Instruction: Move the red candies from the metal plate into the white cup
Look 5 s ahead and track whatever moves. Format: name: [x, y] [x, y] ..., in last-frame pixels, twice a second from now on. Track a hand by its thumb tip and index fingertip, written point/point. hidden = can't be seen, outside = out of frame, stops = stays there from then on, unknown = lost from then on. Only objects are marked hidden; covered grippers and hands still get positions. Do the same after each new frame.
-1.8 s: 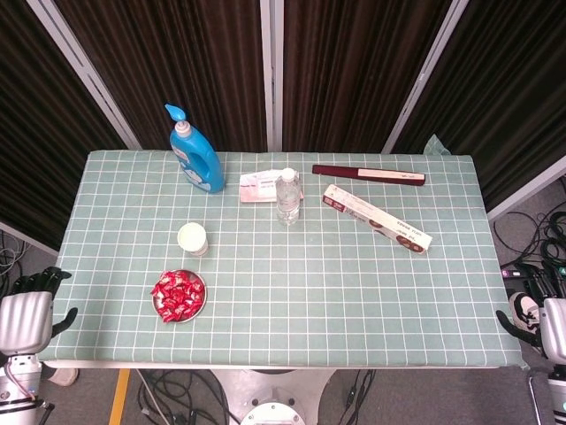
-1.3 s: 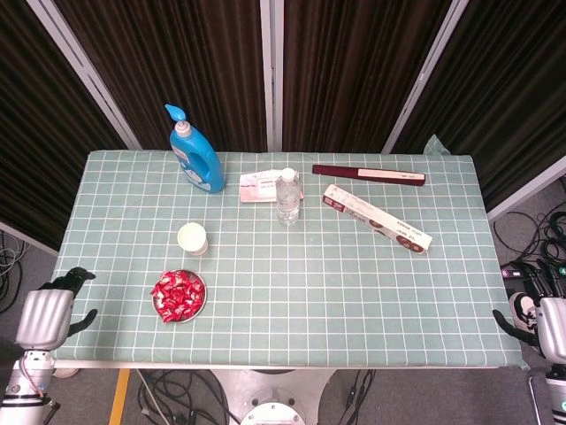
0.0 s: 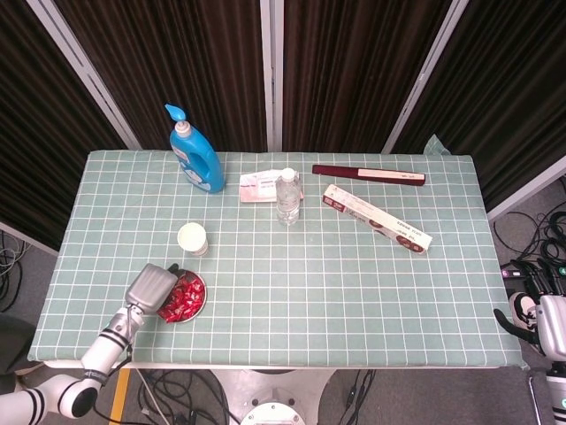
red wrapped candy: [180, 280] hidden [176, 283] [180, 265] [187, 234] [203, 237] stops
left robot hand: [170, 300]/[185, 274] [176, 296]/[188, 280] [180, 292]/[187, 280] [181, 269]/[187, 259] [183, 236]/[188, 227] [185, 235]/[192, 223] [173, 241]/[180, 222] [148, 255]/[154, 227] [148, 256]/[154, 230] [147, 254]/[150, 235] [147, 251]/[149, 237]
right robot hand: [495, 310]/[512, 262] [497, 310]/[515, 263] [499, 311]/[518, 263] [501, 310]/[520, 262] stops

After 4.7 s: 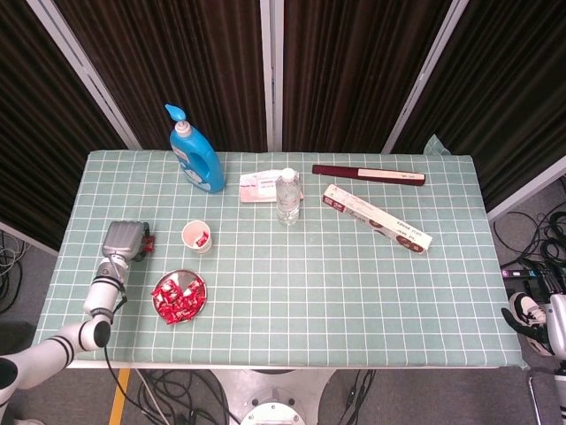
red wrapped candy: [149, 243] [149, 245] [147, 242] [174, 233] [190, 232] [197, 239] stops
left robot hand: [146, 251]/[149, 236] [147, 251]/[150, 238] [146, 248]/[148, 236] [172, 239]/[176, 226] [186, 238]/[192, 225] [181, 238]/[189, 217] [157, 268]/[166, 240] [163, 300]/[177, 271] [180, 315]/[196, 287] [187, 308]/[197, 289] [187, 299]/[193, 287]

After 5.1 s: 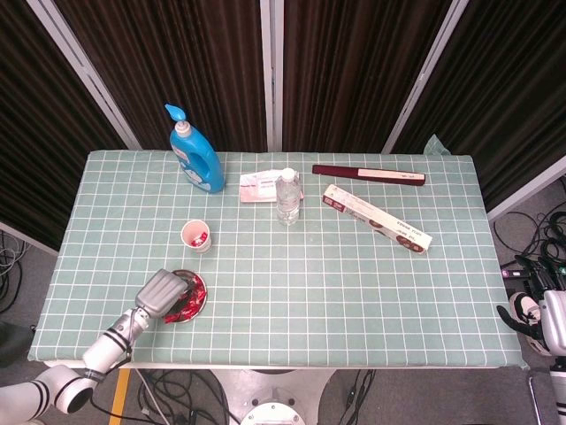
red wrapped candy: [185, 294] [187, 272] [198, 237] stops
red wrapped candy: hidden hidden [169, 282] [169, 282] [169, 282] [170, 282] [173, 283] [174, 286] [173, 290] hidden [183, 258]
red wrapped candy: hidden hidden [162, 290] [162, 290] [162, 290] [163, 291] [164, 291] hidden hidden hidden [149, 302]
left robot hand: [187, 297]/[193, 286] [191, 274]/[196, 266] [202, 241]/[206, 233] [193, 243]/[203, 220] [167, 285]/[178, 256] [161, 300]/[174, 272] [164, 300]/[175, 275] [168, 300]/[178, 278] [171, 297]/[180, 282] [174, 296]/[182, 284] [188, 260]/[192, 251]
right robot hand: [498, 306]/[516, 257] [500, 307]/[518, 257] [503, 307]/[521, 258] [494, 308]/[511, 253] [486, 307]/[501, 250] [487, 308]/[502, 250] [489, 308]/[505, 251] [490, 307]/[506, 251] [491, 308]/[508, 251] [493, 308]/[511, 251] [496, 309]/[516, 251]

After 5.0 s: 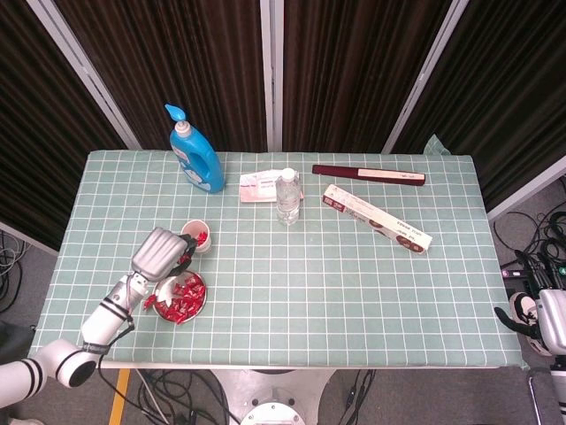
red wrapped candy: [183, 258] [193, 240] [195, 235] stops
red wrapped candy: [194, 283] [194, 283] [194, 283] [194, 283] hidden hidden hidden hidden hidden [184, 283] [194, 241]
left robot hand: [188, 260]/[192, 251] [193, 244]/[199, 233] [190, 243]/[202, 220] [190, 286]/[203, 267] [189, 301]/[204, 280] [192, 302]/[206, 282] [191, 302]/[203, 284] [191, 298]/[199, 282] [186, 298]/[196, 285] [188, 285]/[194, 276] [200, 242]/[204, 234]

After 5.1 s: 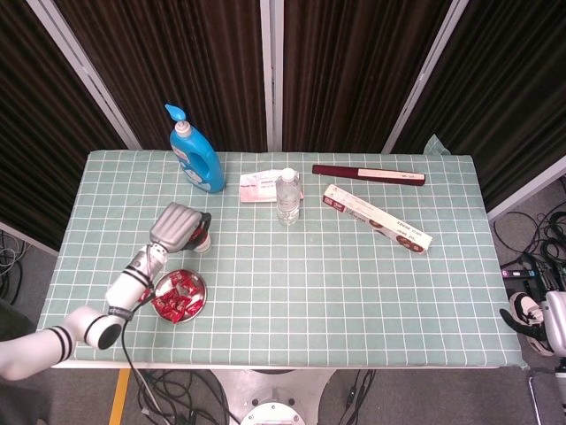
red wrapped candy: [142, 294] hidden [142, 294] [142, 294] [143, 293] [143, 293] hidden [170, 240] [191, 234] [198, 234] [199, 235]
left robot hand: [203, 234]/[206, 226] [196, 240]/[209, 224] [189, 240]/[195, 226] [150, 286]/[159, 266] [143, 302]/[153, 281] [143, 301]/[151, 285] [143, 293]/[148, 282] [169, 257]/[171, 247] [197, 238]/[200, 229] [191, 242]/[201, 224] [176, 265]/[185, 241]

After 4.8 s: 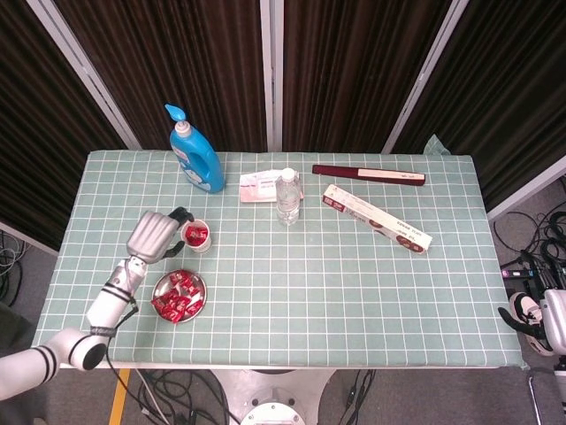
red wrapped candy: [171, 296] [171, 296] [171, 296] [172, 297] [174, 298] hidden hidden [201, 233] stops
left robot hand: [183, 243]/[193, 220] [164, 298]/[172, 272] [166, 308]/[179, 281] [168, 307]/[180, 283] [174, 303]/[182, 287] [180, 288]/[187, 277] [199, 248]/[204, 238] [203, 237]/[210, 223] [174, 255]/[183, 235] [168, 292]/[179, 271] [164, 307]/[176, 286]

